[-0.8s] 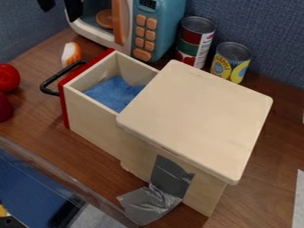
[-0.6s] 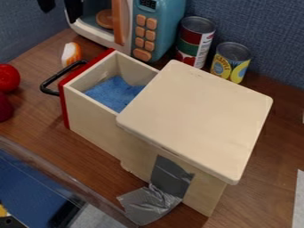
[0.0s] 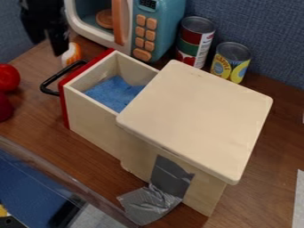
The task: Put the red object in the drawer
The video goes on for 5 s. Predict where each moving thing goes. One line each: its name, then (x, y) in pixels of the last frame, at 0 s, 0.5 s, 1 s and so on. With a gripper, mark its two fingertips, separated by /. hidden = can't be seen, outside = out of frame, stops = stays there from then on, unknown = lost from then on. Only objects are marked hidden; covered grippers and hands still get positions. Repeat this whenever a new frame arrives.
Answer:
red toy tomato: (6, 78) (6, 78) (6, 78) (5, 78) (2, 74) (1, 69) (4, 65) (28, 45) (70, 29) (93, 39) (100, 52)
black robot gripper: (38, 42)/(60, 54) (17, 49)/(40, 63) (4, 57)/(20, 70) (0, 65)/(9, 77) (0, 61)/(4, 69) (0, 55)/(0, 59) (0, 52)/(1, 57) (21, 33)/(24, 37) (61, 16)/(66, 21) (84, 26)/(90, 31) (92, 38)/(99, 43)

